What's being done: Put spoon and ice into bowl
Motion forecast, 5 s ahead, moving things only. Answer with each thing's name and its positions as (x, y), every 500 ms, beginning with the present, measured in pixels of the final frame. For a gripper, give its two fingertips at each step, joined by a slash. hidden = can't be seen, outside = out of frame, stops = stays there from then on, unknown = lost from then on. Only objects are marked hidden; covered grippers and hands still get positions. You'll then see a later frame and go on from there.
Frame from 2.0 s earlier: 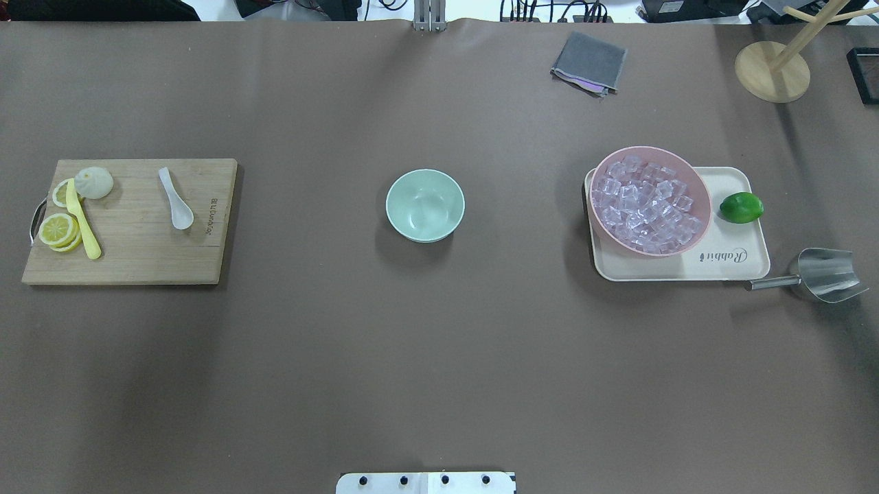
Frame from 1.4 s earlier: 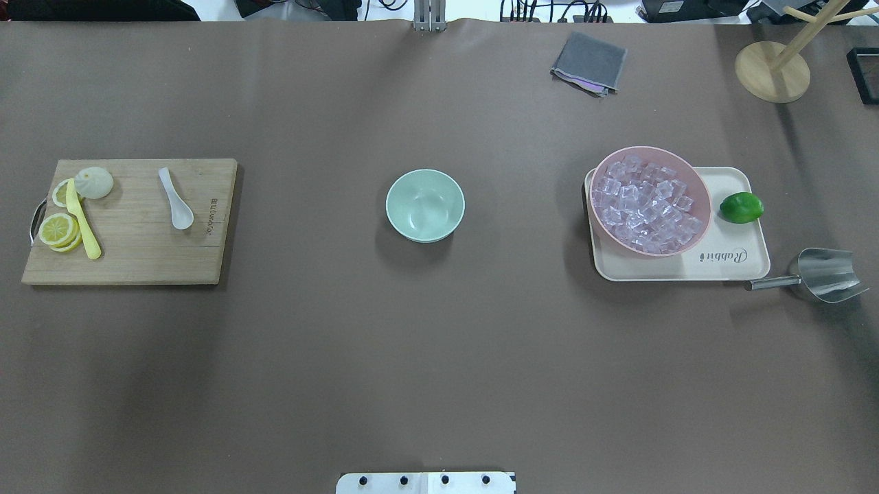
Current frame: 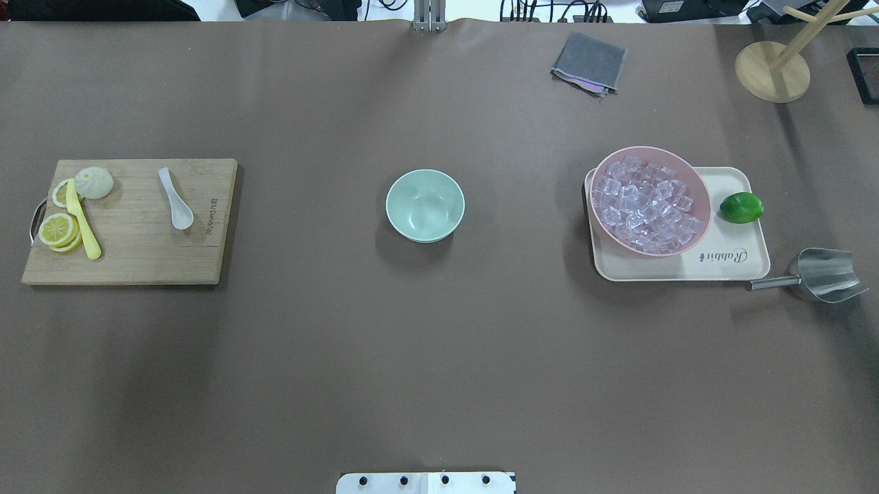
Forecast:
white ceramic spoon: (177, 200) (177, 200) (177, 200) (177, 200) (177, 200) (177, 200) (177, 200) (168, 210) (227, 208) (310, 202) (393, 195)
robot's left gripper: outside outside outside (44, 158)/(96, 150) (114, 175)/(164, 170) (139, 188)/(184, 184) (152, 198)/(184, 195) (164, 199)/(176, 198) (191, 188)/(194, 188) (295, 175)/(298, 174) (391, 176)/(394, 175)
robot's right gripper: outside outside outside (840, 148)/outside (781, 139)/(827, 136) (737, 140)/(783, 137) (728, 142)/(775, 138) (730, 144)/(777, 140) (730, 143)/(777, 140) (710, 145)/(758, 138) (699, 154)/(747, 145)

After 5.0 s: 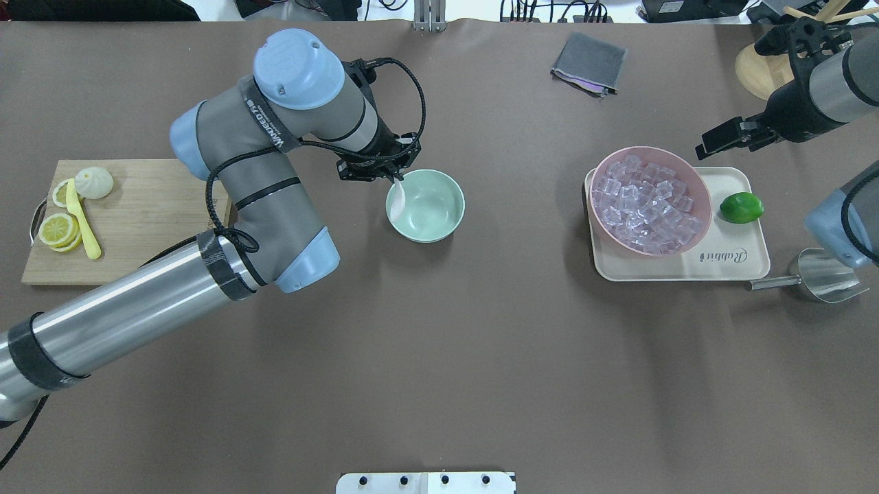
white ceramic spoon: (397, 195) (418, 199) (426, 198) stops
robot's left gripper: (393, 176)/(396, 175) (400, 175)/(414, 169) (355, 176)/(403, 158) (305, 172)/(355, 155) (300, 172)/(350, 156) (298, 173)/(347, 157) (295, 175)/(345, 159) (295, 175)/(344, 159) (293, 176)/(343, 160) stops
robot's right gripper: (699, 154)/(747, 145) (701, 157)/(748, 149) (686, 167)/(733, 157) (660, 191)/(703, 180) (654, 204)/(692, 193) (648, 204)/(685, 193) (645, 203)/(680, 193) (646, 204)/(681, 195) (645, 208)/(678, 200) (648, 211)/(674, 204) (649, 210)/(667, 206)

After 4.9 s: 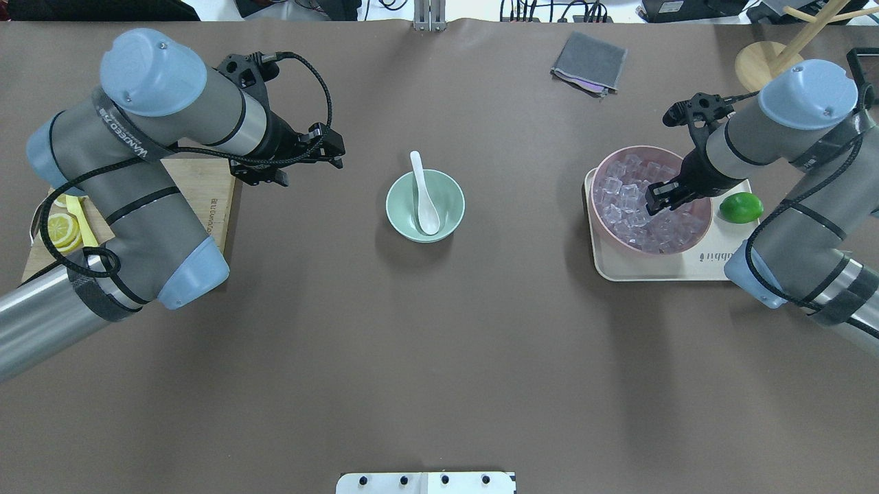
clear ice cube: (657, 210) (655, 196) (626, 179) (520, 188) (436, 199) (416, 226) stops
robot's left gripper: (287, 179)/(336, 163) (287, 179)/(336, 163) (285, 178)/(334, 162) (237, 184)/(288, 173) (196, 178)/(247, 172) (191, 178)/(242, 171) (136, 153)/(188, 147) outside/(12, 136) outside outside outside
robot's right gripper: (650, 210)/(668, 206) (646, 201)/(660, 197) (625, 179)/(640, 177) (505, 186)/(521, 187) (423, 195)/(440, 197) (418, 186)/(465, 191) (543, 158)/(593, 157) (744, 131)/(793, 122) outside outside outside

